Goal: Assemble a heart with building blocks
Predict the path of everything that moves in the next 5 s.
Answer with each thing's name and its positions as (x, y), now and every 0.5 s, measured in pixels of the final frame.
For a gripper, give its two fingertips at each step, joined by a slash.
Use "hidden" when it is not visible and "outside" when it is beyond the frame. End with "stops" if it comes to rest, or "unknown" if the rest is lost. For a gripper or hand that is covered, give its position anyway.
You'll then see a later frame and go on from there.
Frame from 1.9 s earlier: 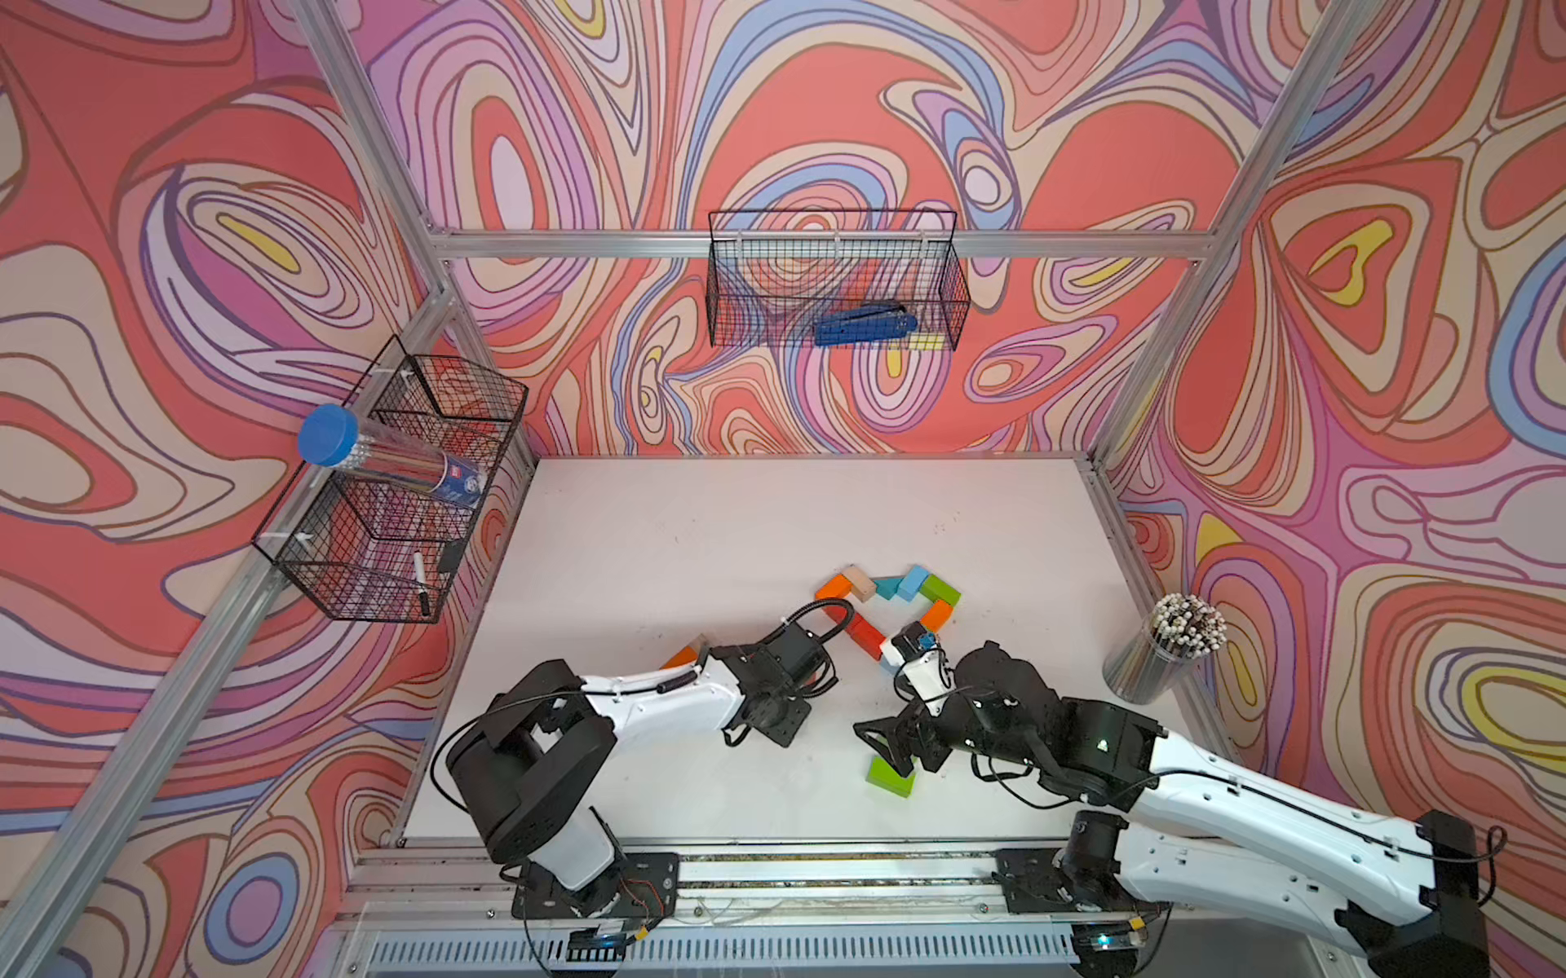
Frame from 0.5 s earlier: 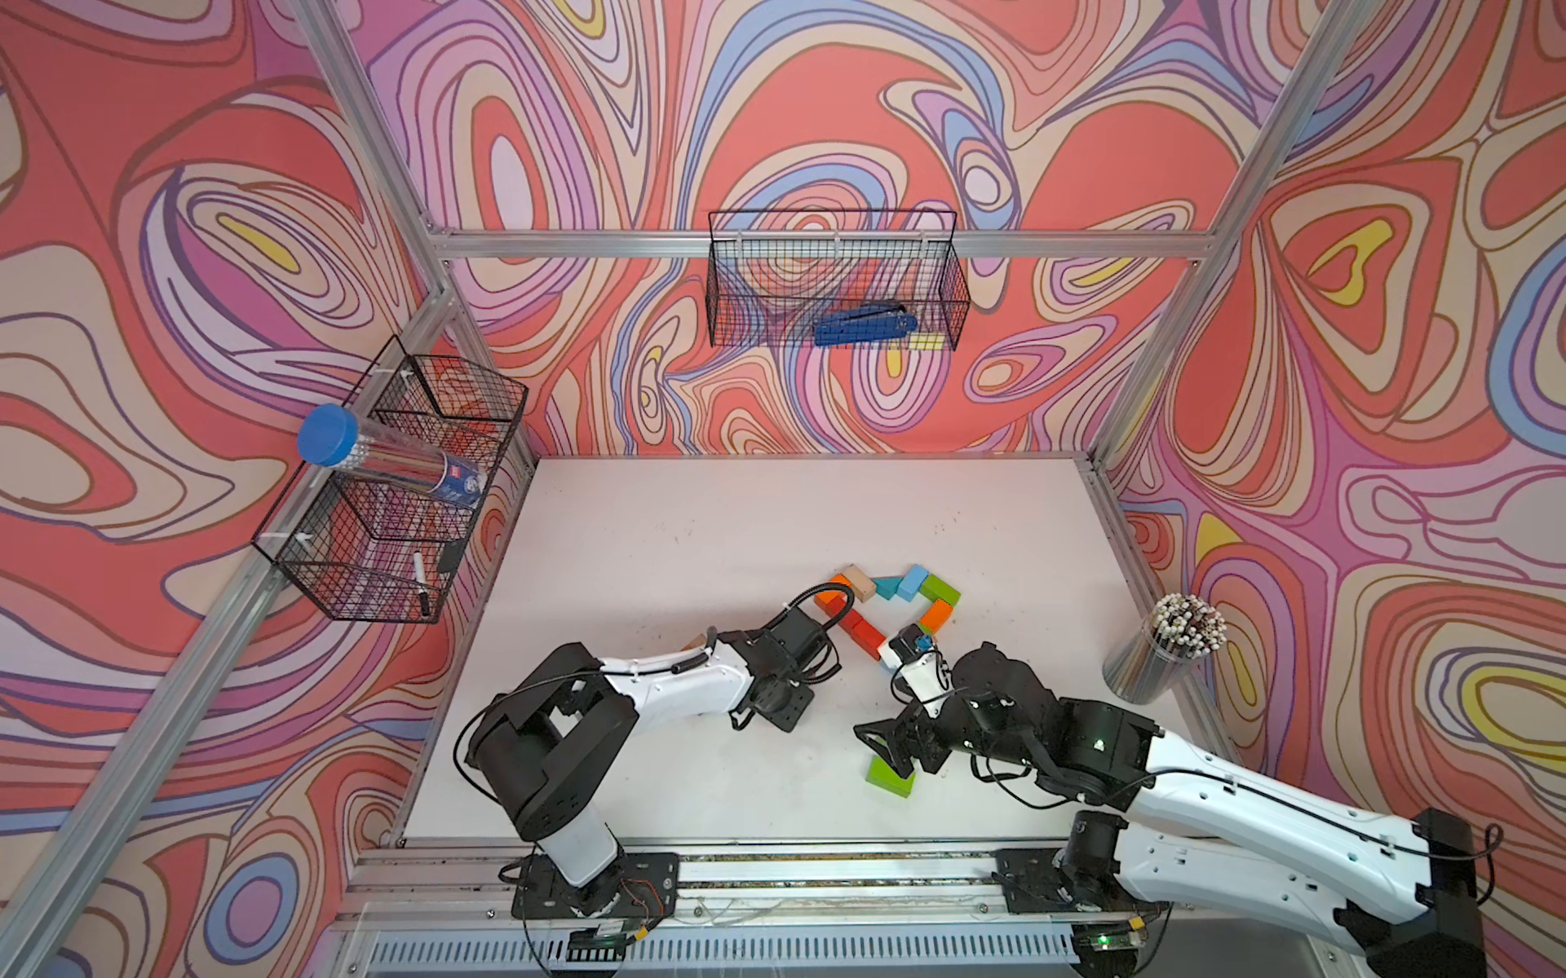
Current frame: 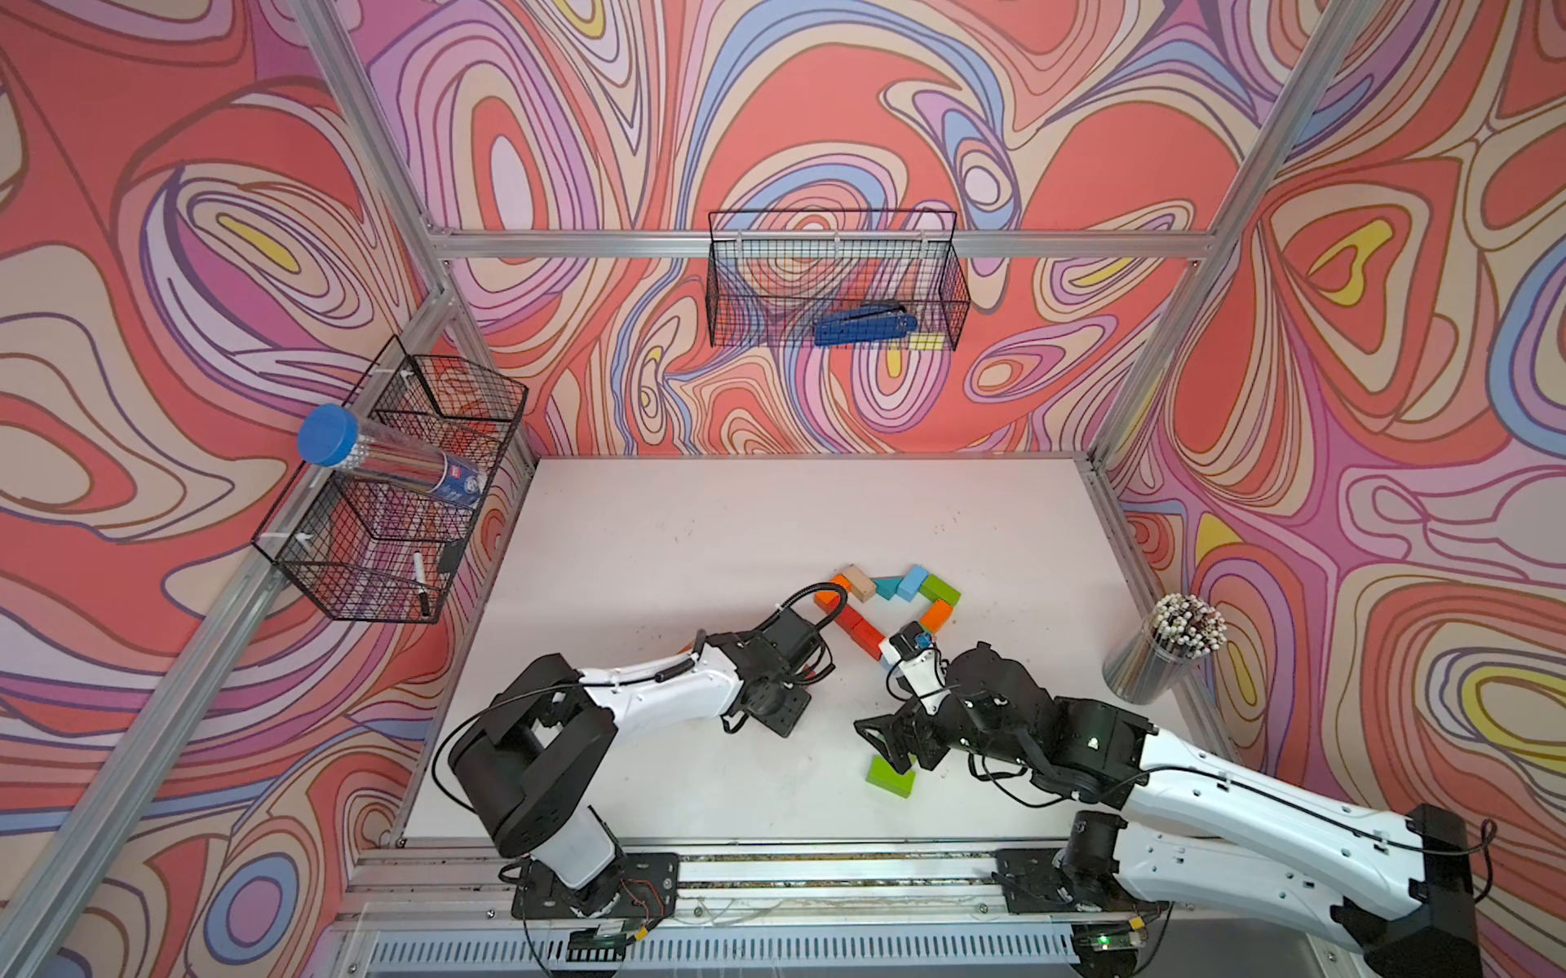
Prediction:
robot's left gripper: (763, 693)/(794, 714) (745, 666)/(793, 687) (702, 653)/(759, 665) (686, 653)/(740, 660) (672, 650)/(725, 651) (625, 662)/(673, 641) (606, 669)/(646, 641) stops
robot's right gripper: (857, 725)/(899, 684) (864, 717)/(917, 693) (877, 731)/(920, 715) (879, 746)/(913, 733) (882, 735)/(900, 726) (794, 705)/(811, 693) (734, 718)/(750, 705) (722, 722)/(739, 709) (711, 723)/(728, 711) stops

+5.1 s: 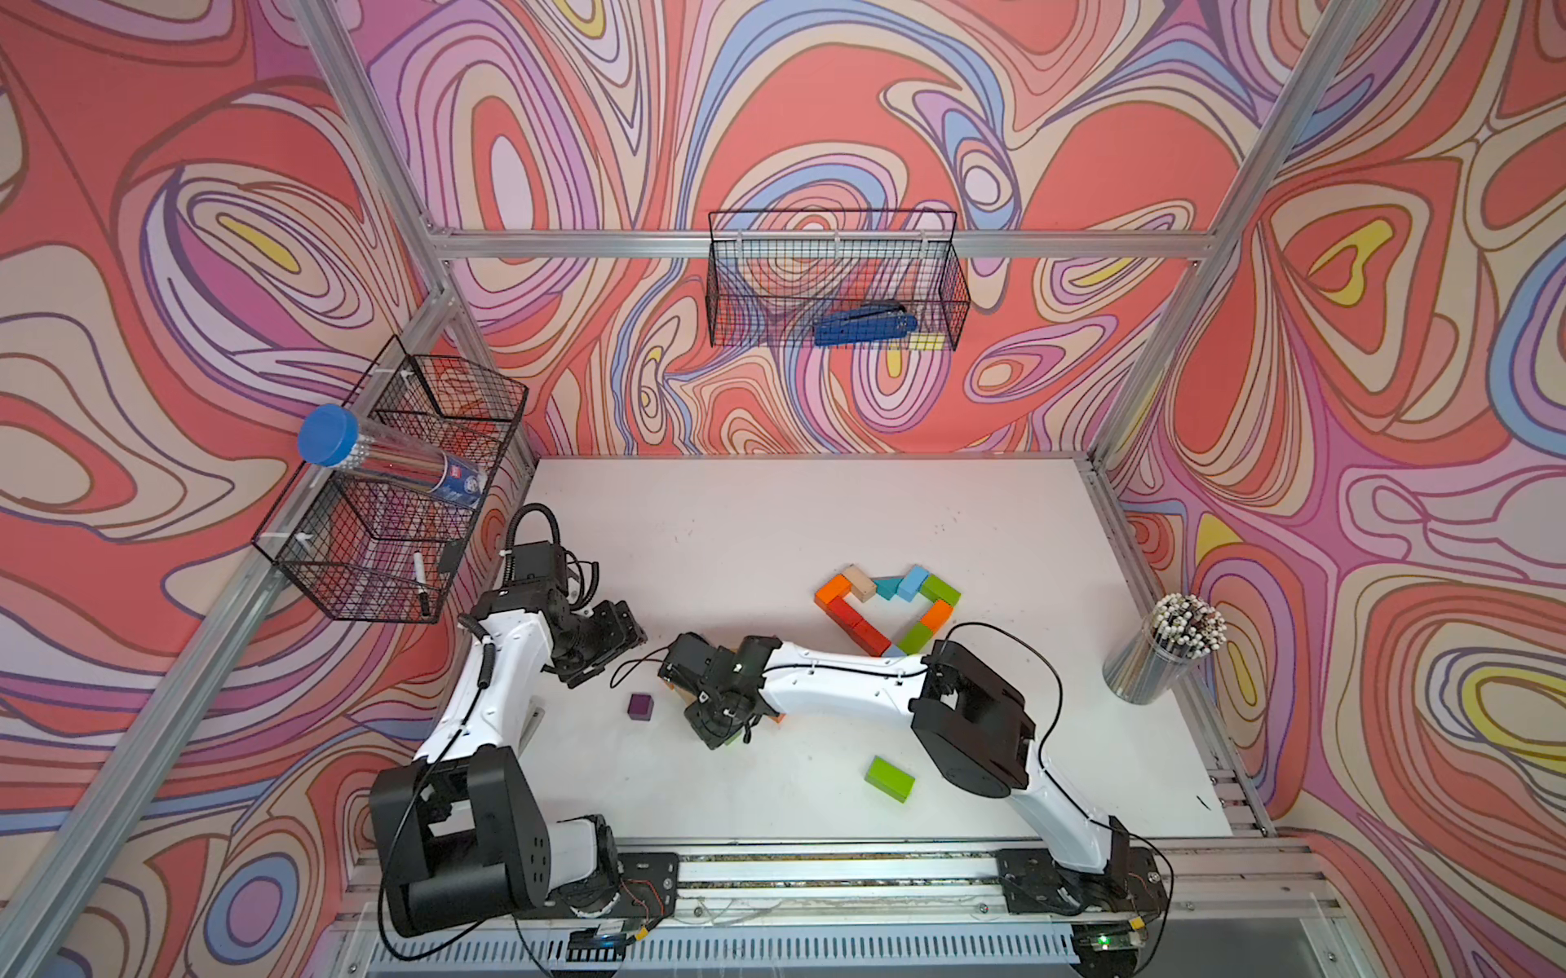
green rectangular block: (891, 778) (891, 778) (891, 778) hidden hidden hidden (858, 803) hidden hidden (861, 807) (822, 801)
robot's left gripper: (605, 666)/(645, 637) (608, 663)/(648, 635) (644, 651)/(691, 634) (695, 681)/(743, 681) (697, 705)/(748, 707) (748, 765)/(794, 777) (808, 800)/(852, 810) (833, 818)/(884, 823) (837, 811)/(882, 812) (852, 797)/(877, 798) (821, 786)/(843, 791)
robot's right gripper: (707, 728)/(726, 711) (695, 738)/(731, 707) (758, 740)/(801, 703) (846, 779)/(905, 753) (828, 803)/(877, 786) (837, 779)/(887, 757) (910, 728)/(971, 711) (934, 704)/(996, 688) (934, 703)/(996, 685) (942, 703)/(1003, 685) (921, 708)/(976, 689)

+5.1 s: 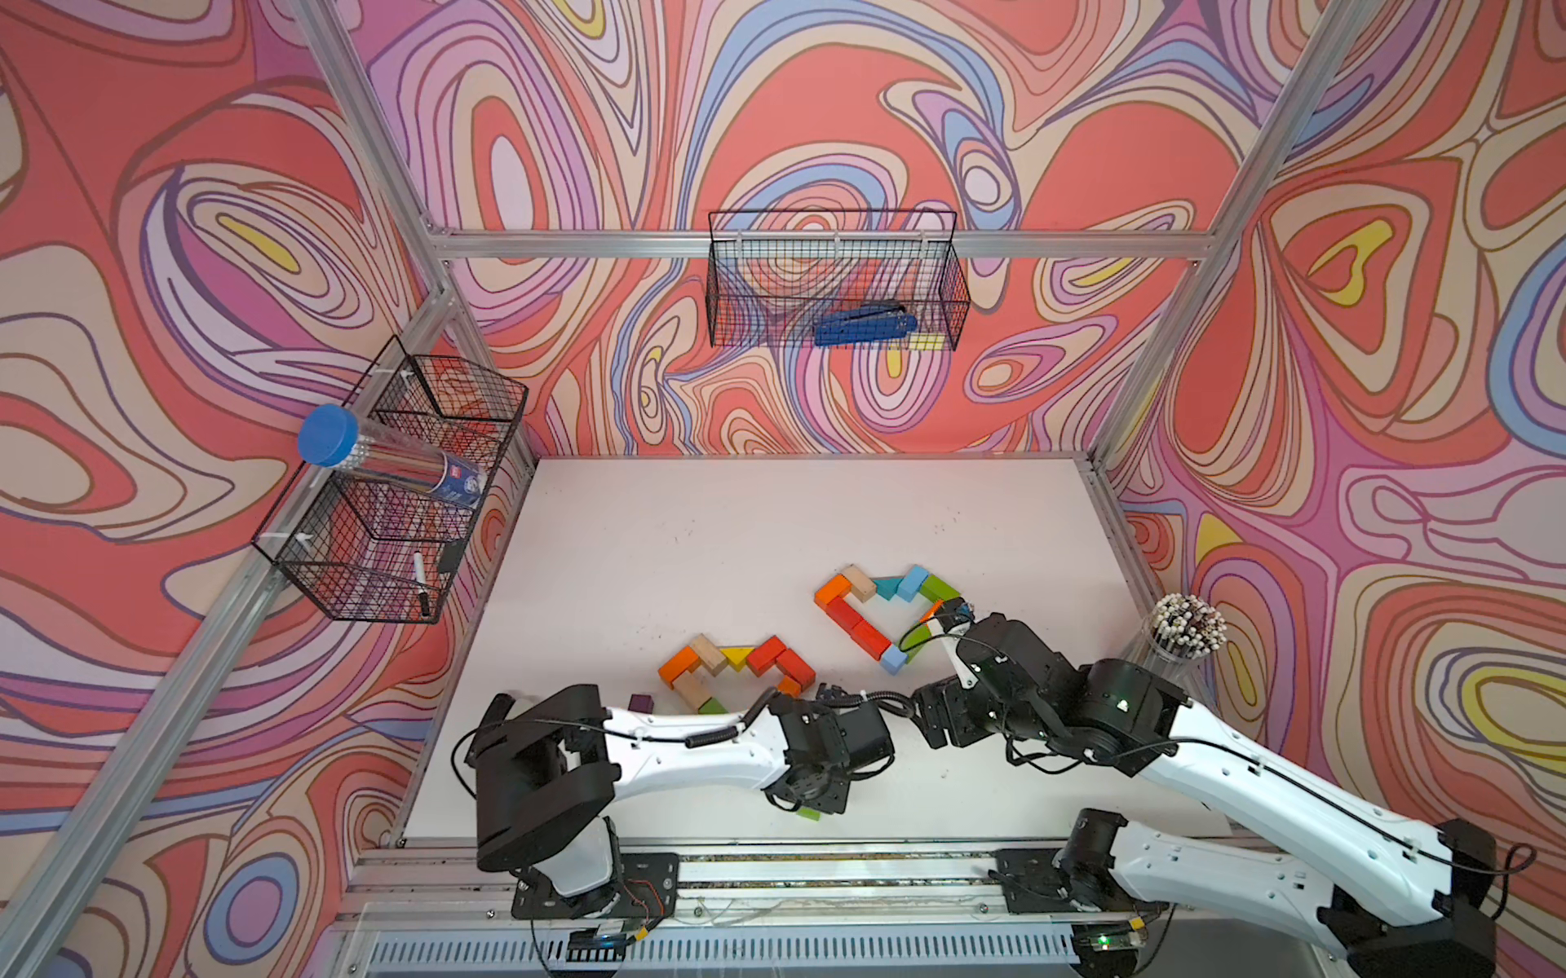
green rectangular block: (812, 800) (768, 797) (749, 795) hidden hidden hidden hidden hidden hidden hidden hidden
robot's left gripper: (805, 784)/(826, 790) (763, 778)/(782, 788) (747, 777)/(766, 787) (727, 778)/(764, 793) (714, 817)/(762, 822) (725, 826)/(765, 820) (744, 818)/(765, 811) (738, 810)/(754, 803) (730, 798)/(749, 790) (734, 789)/(767, 781) (732, 785)/(770, 778)
robot's right gripper: (905, 708)/(958, 687) (858, 706)/(902, 684) (848, 713)/(889, 690) (859, 722)/(899, 699) (859, 716)/(901, 700) (855, 711)/(895, 692) (860, 727)/(898, 710) stops

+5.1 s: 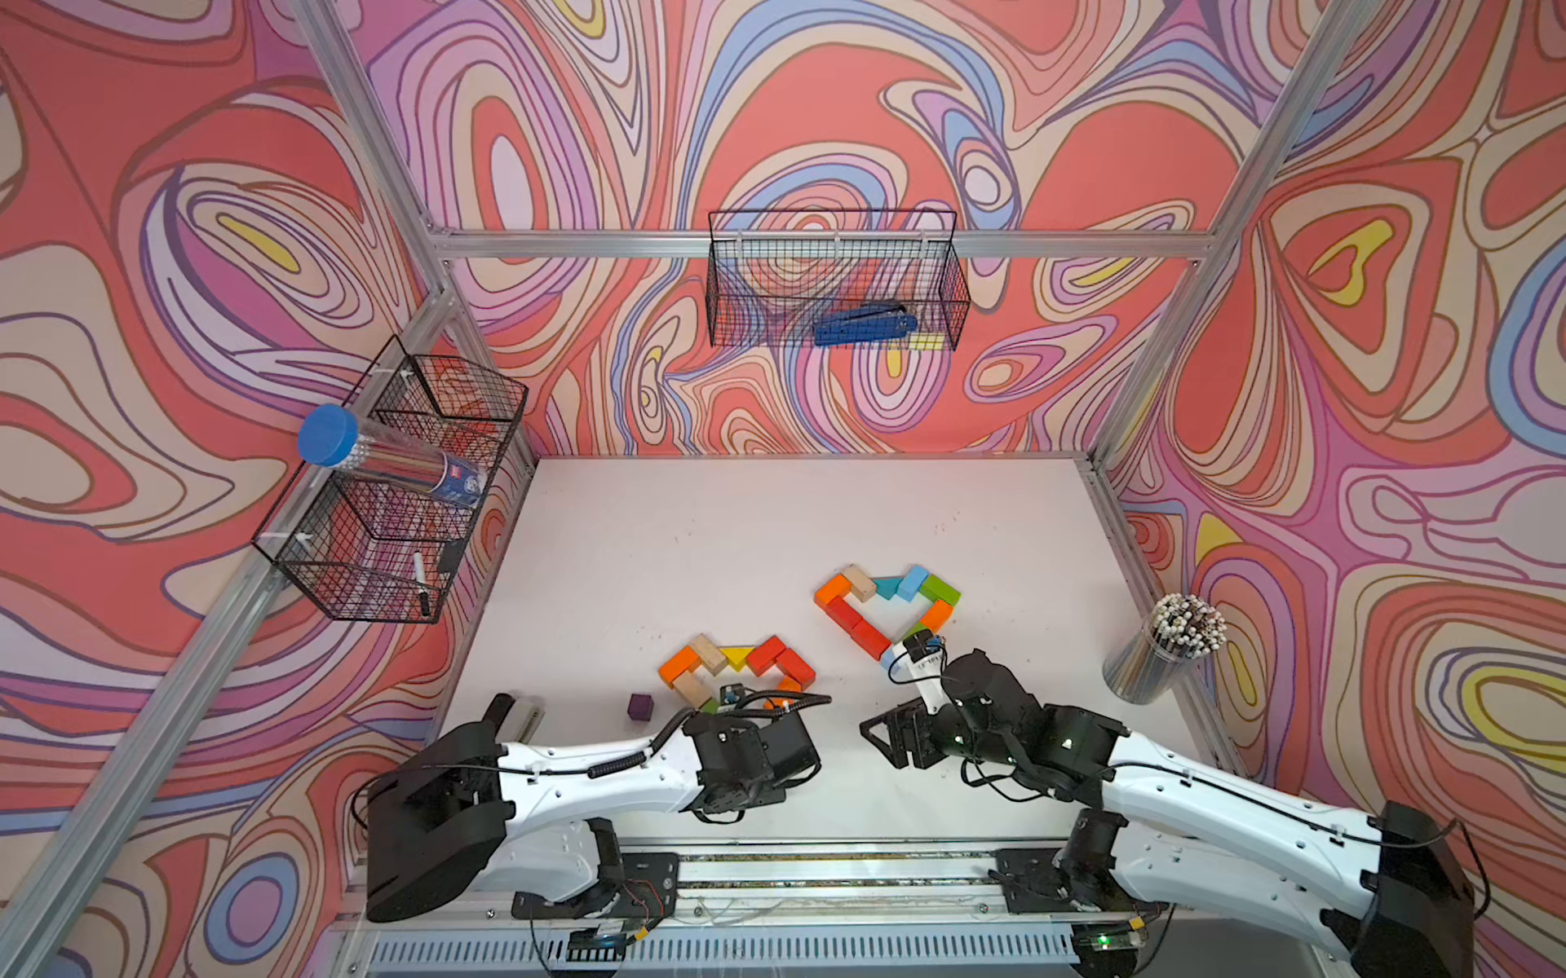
robot's left gripper: (734, 783)/(771, 777) (734, 773)/(773, 765) (739, 762)/(775, 752) (740, 753)/(776, 743) (740, 746)/(775, 737) (738, 743)/(772, 734) (741, 740)/(776, 732) (743, 738)/(777, 729) (737, 737)/(778, 726) (656, 733)/(702, 706) (628, 737)/(667, 707)

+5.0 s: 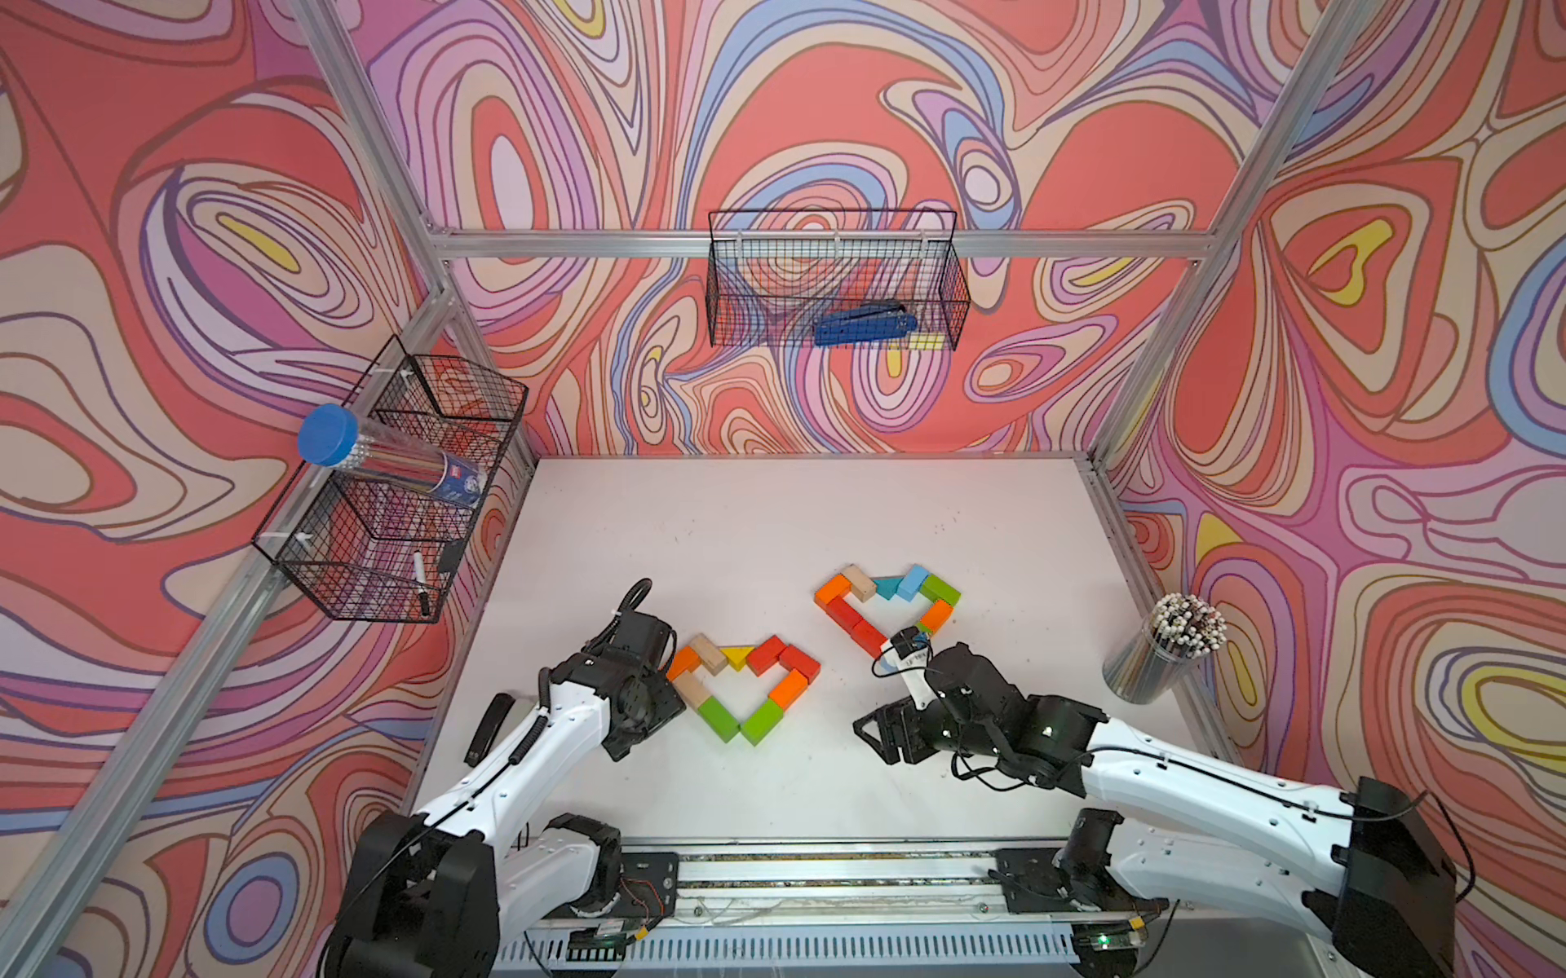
robot's left gripper: (628, 737)/(667, 707) (632, 721)/(662, 696) (637, 711)/(654, 698) (641, 709)/(658, 697) (682, 761)/(703, 756) (727, 776)/(749, 777) (723, 777)/(761, 780) (715, 785)/(743, 785) (723, 783)/(749, 782) (727, 776)/(744, 776) (730, 765)/(746, 764)

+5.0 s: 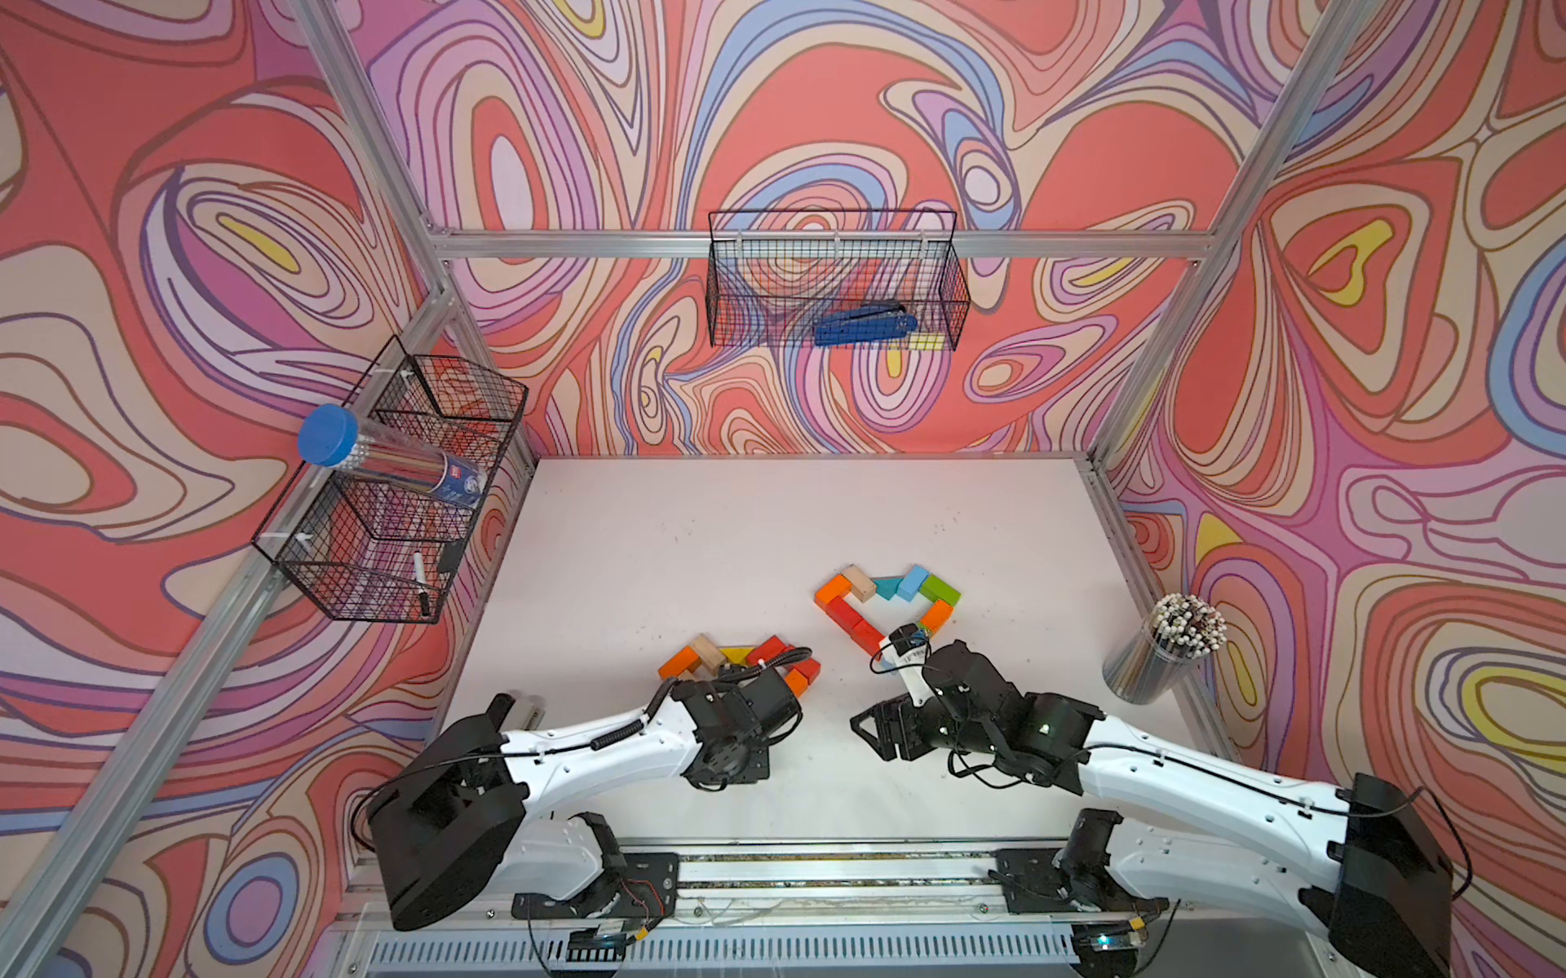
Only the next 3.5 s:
robot's left gripper: (730, 765)/(746, 764) (731, 759)/(747, 758) (730, 757)/(749, 756) (692, 704)/(749, 694) (648, 597)/(711, 587) (591, 627)/(656, 622) (588, 610)/(649, 603) (593, 587)/(652, 581)
robot's right gripper: (852, 724)/(890, 709) (853, 723)/(890, 708) (853, 722)/(891, 707) (833, 674)/(880, 656) (869, 584)/(929, 569) (974, 576)/(1036, 576) (1003, 568)/(1063, 577) (988, 565)/(1045, 570)

